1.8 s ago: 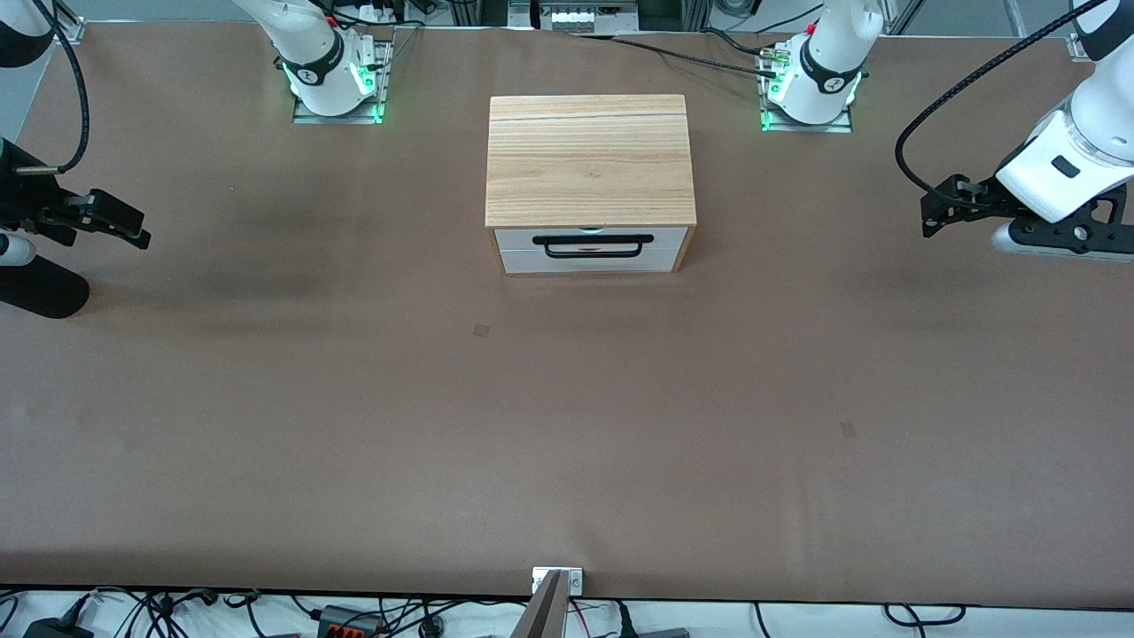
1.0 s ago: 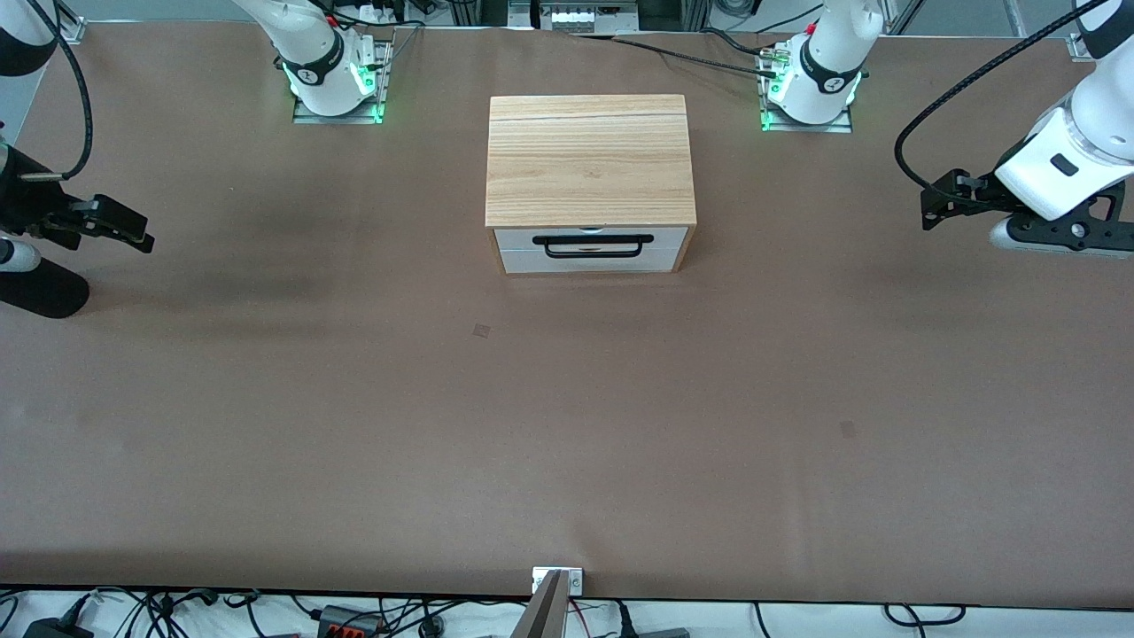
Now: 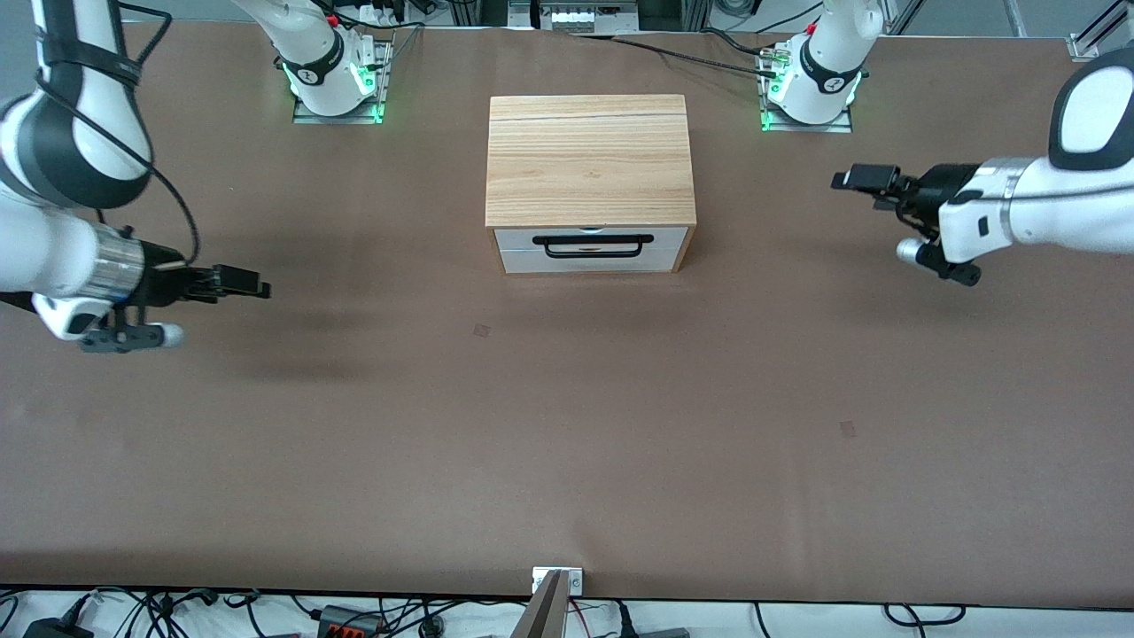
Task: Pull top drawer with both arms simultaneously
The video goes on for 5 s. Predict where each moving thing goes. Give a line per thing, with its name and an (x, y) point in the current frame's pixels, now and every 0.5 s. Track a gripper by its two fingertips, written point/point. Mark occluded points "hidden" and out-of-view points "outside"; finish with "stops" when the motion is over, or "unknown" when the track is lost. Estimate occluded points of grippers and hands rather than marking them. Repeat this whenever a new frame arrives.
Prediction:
wooden top drawer with white front and black handle: (590, 186) (590, 186) (590, 186) (590, 186) (590, 186) (590, 186) (590, 186) (590, 186) (590, 188) (590, 205) (590, 231)
robot's left gripper: (833, 183)/(872, 202) (756, 236)/(771, 259) (686, 260)/(684, 279) (643, 251)/(636, 273) (623, 243)/(619, 258) (626, 244)/(623, 253) (629, 247)/(628, 251) (629, 247)/(627, 251) (629, 248)/(627, 252) (630, 263)/(628, 267) (631, 294)/(630, 297)
robot's right gripper: (219, 297)/(267, 292) (374, 304)/(404, 292) (443, 319)/(453, 301) (526, 304)/(527, 284) (539, 278)/(539, 258) (556, 260)/(556, 242) (563, 249)/(563, 239) (564, 247)/(563, 243) (564, 248)/(563, 244) (564, 264)/(563, 260) (564, 294)/(564, 290)

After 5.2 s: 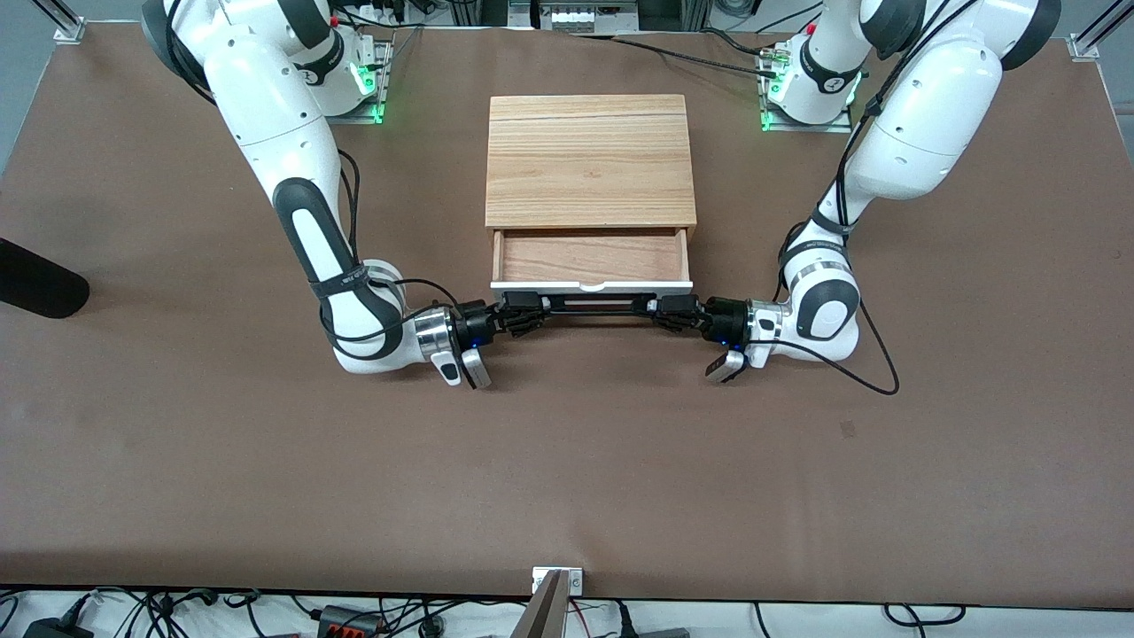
robot's left gripper: (631, 305)/(629, 309) (635, 321)/(632, 324) (652, 323)/(644, 335) (678, 328)/(673, 345) (726, 341)/(737, 360) (791, 320)/(830, 337) (900, 313)/(964, 331) (941, 276)/(1015, 278) (937, 226)/(1008, 226) (933, 230)/(1004, 230) (922, 218)/(992, 220)
robot's right gripper: (564, 305)/(563, 301) (559, 323)/(559, 319) (531, 352)/(530, 341) (528, 355)/(526, 337) (497, 356)/(507, 338) (428, 349)/(461, 336) (316, 338)/(370, 330) (228, 334)/(289, 332) (119, 325)/(185, 330) (2, 269)/(72, 275) (45, 258)/(116, 262)

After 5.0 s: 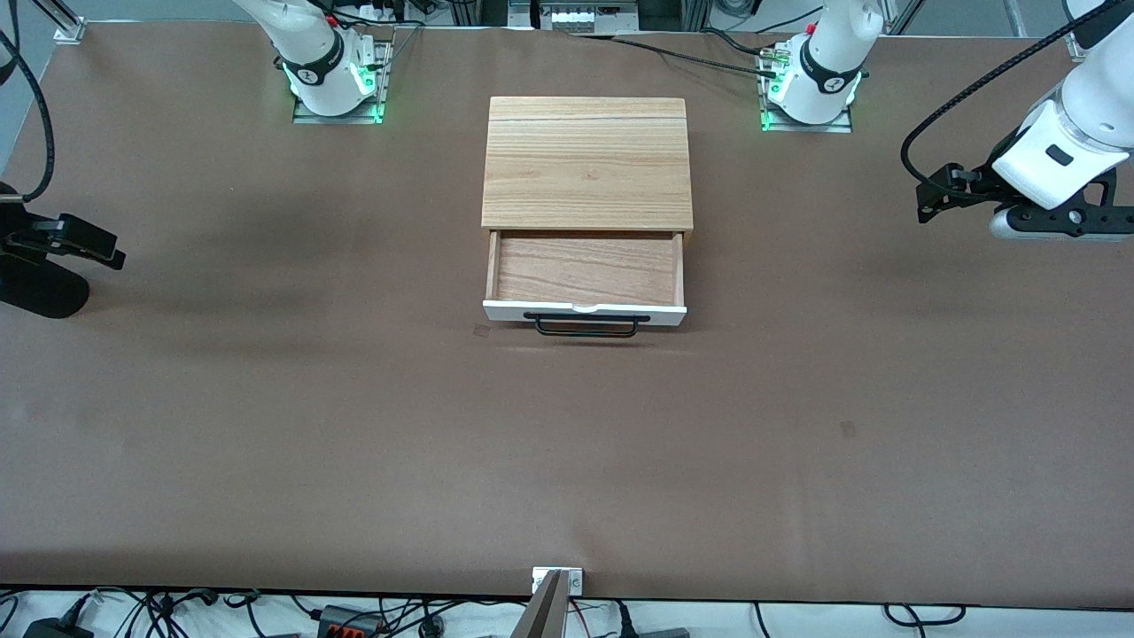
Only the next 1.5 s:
robot's right gripper: (46, 258)/(117, 262) (57, 231)/(126, 235) stops

